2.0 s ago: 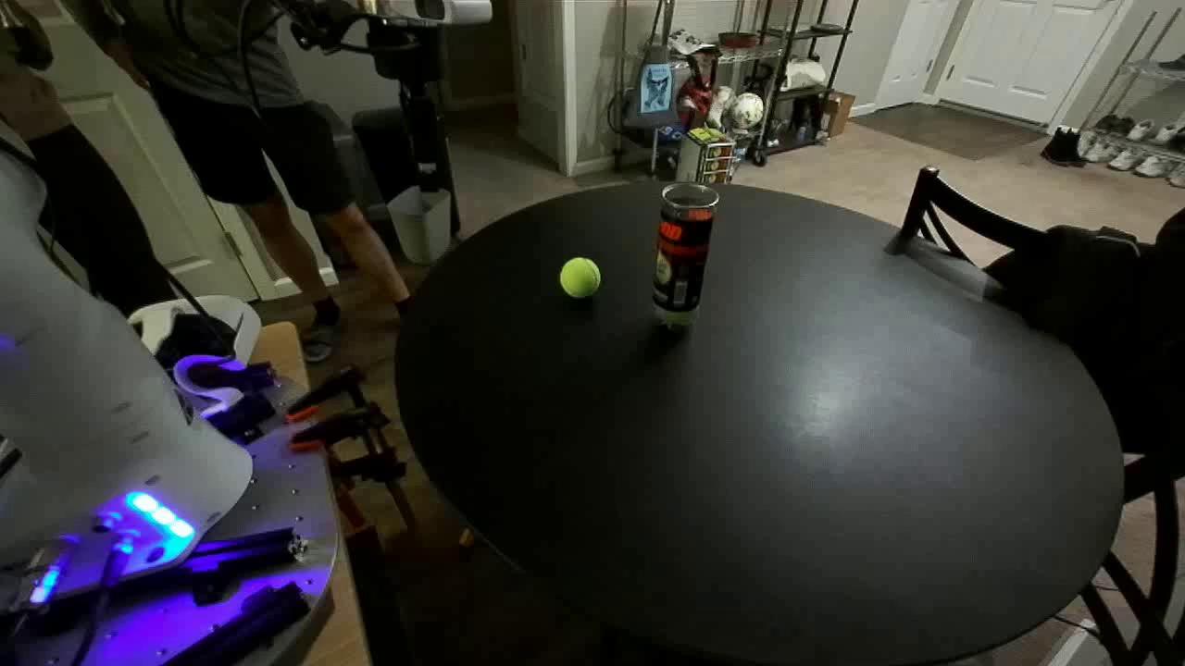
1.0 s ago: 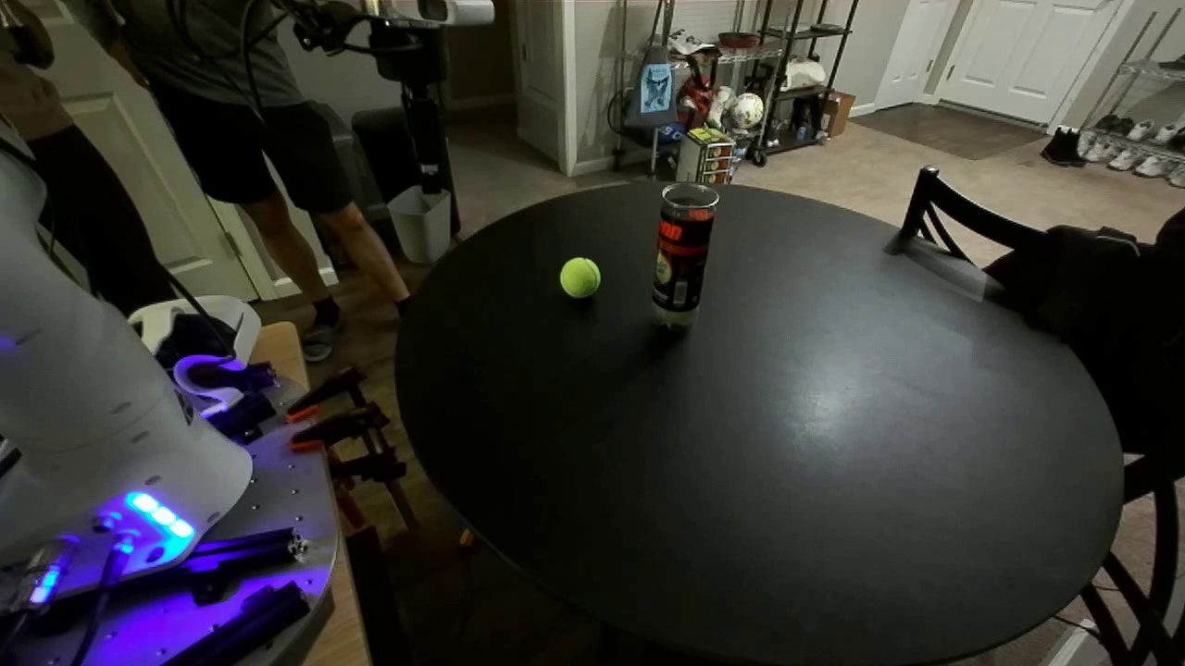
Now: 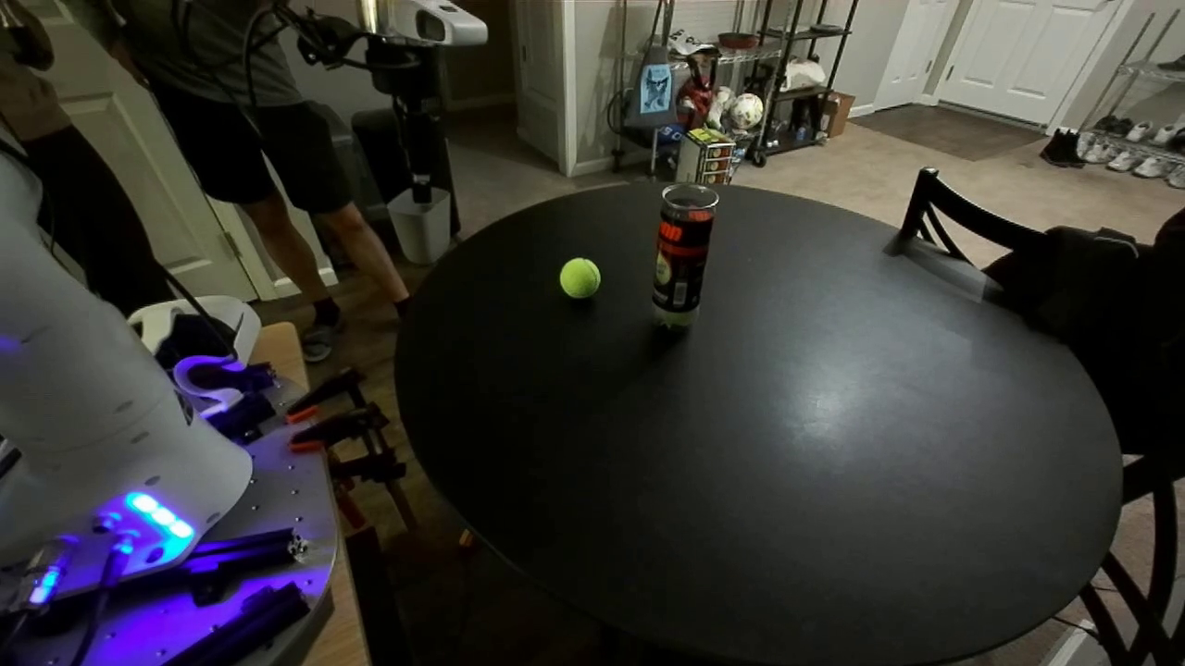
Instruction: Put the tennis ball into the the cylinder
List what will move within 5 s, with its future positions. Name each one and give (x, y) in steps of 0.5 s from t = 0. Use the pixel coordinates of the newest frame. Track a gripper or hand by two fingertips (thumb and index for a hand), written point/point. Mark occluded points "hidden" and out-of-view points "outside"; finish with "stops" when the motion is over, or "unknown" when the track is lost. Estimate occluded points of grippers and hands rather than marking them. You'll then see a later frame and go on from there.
gripper: (423, 201)/(414, 178) (413, 198)/(395, 180) (465, 197)/(441, 180) (545, 206)/(516, 189) (619, 242)/(583, 220) (645, 254)/(606, 231) (644, 256)/(605, 233) (630, 255)/(591, 232) (615, 249)/(576, 228) (588, 244)/(550, 225) (587, 253)/(550, 234)

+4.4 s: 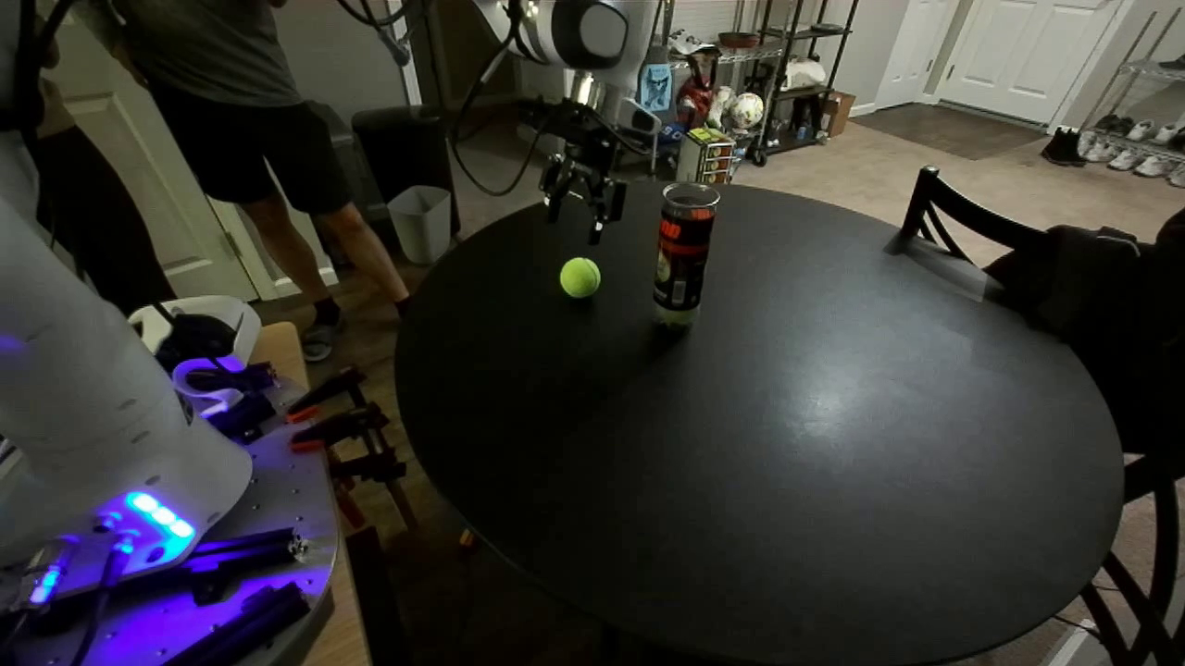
gripper: (591, 244)/(553, 224) (587, 251)/(549, 232) (589, 259)/(552, 241) (592, 263)/(555, 244) (597, 270)/(561, 251) (601, 282)/(565, 261) (603, 277)/(566, 257) (606, 284)/(569, 263) (617, 291)/(580, 270) (620, 297)/(583, 276) (609, 284)/(572, 263)

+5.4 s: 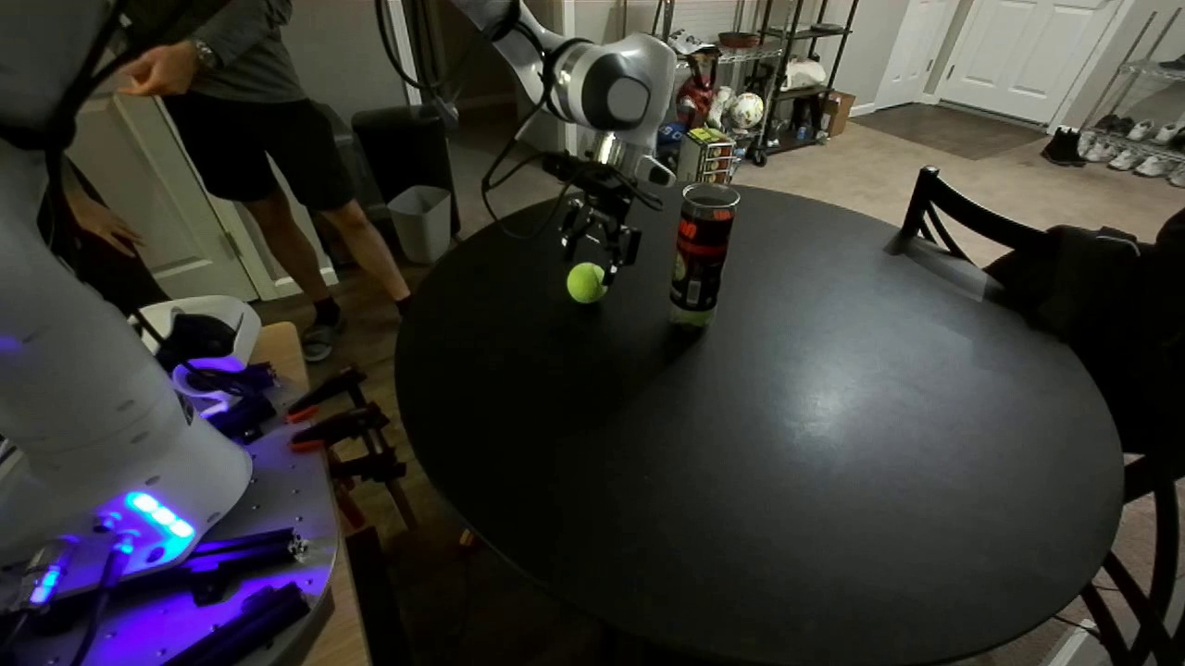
yellow-green tennis ball: (587, 283) (587, 283) (587, 283) (587, 283) (587, 283) (585, 269) (576, 208) (583, 150) (603, 132) (634, 122) (669, 112)
hand on the left: (100, 235)/(135, 255) (102, 237)/(137, 257) (101, 237)/(136, 257) (100, 237)/(135, 257) (100, 237)/(134, 257) (83, 223)/(120, 249) (82, 209)/(108, 231) (82, 204)/(104, 224) (95, 187)/(113, 207) (76, 141)/(86, 161) (42, 85)/(44, 105)
hand on the right: (133, 55)/(157, 83) (154, 52)/(182, 81) (216, 48)/(239, 77) (280, 43)/(299, 73) (289, 43)/(309, 74) (285, 43)/(308, 77) (258, 44)/(280, 79) (225, 46)/(247, 81) (200, 46)/(224, 81) stops
gripper: (605, 285)/(569, 264) (607, 291)/(571, 269) (607, 293)/(571, 271) (603, 303)/(568, 280) (595, 305)/(570, 288) (594, 292)/(568, 277) (582, 228)/(556, 219) (595, 165)/(568, 162) (615, 157)/(588, 152) (642, 134)/(614, 131) (679, 129)/(648, 124)

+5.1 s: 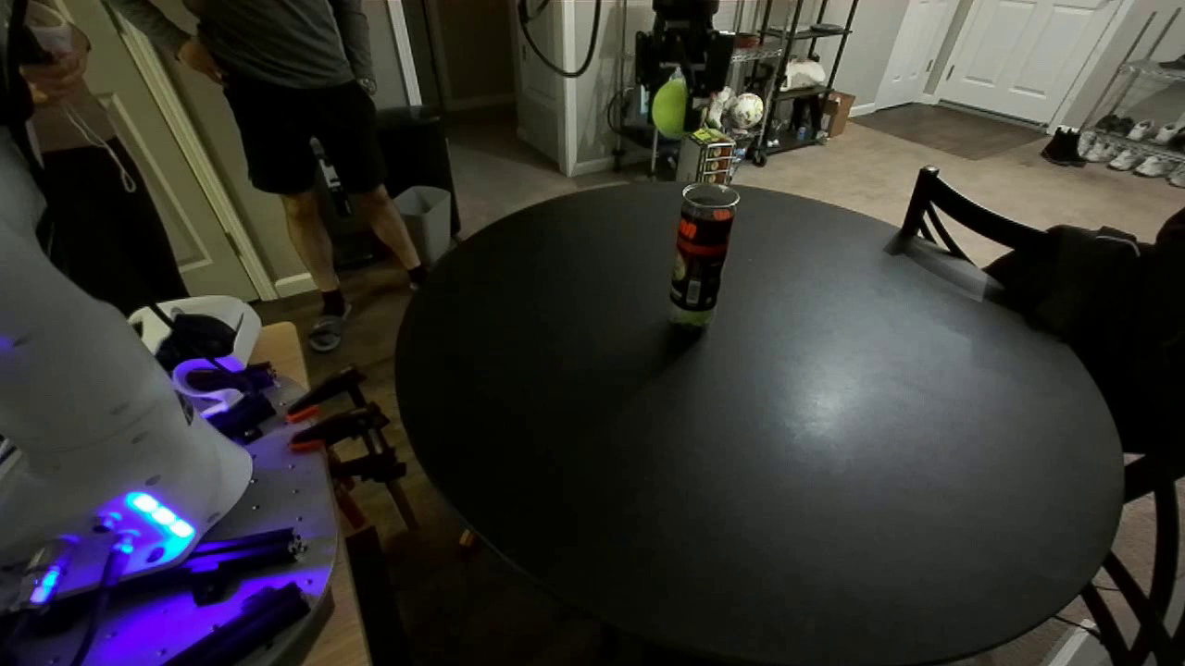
yellow-green tennis ball: (678, 109) (690, 122) (695, 134) (699, 153) (704, 178) (708, 202) (708, 213) (707, 220) stops
hand on the left: (33, 70)/(33, 91) (46, 59)/(42, 84) (52, 50)/(47, 74) outside outside outside outside outside outside outside outside
hand on the right: (198, 44)/(222, 81) (202, 44)/(225, 81) (204, 44)/(227, 81) (206, 45)/(230, 81) (211, 45)/(234, 81) (216, 46)/(238, 81) (217, 46)/(239, 81) (218, 46)/(240, 81) (220, 42)/(239, 74) (227, 6)/(230, 20) (289, 15)/(305, 39)
gripper: (690, 131)/(658, 125) (705, 146)/(671, 138) (706, 158)/(672, 149) (712, 169)/(677, 158) (718, 179)/(682, 167) (728, 182)/(688, 169) (744, 178)/(691, 162) (722, 168)/(669, 155) stops

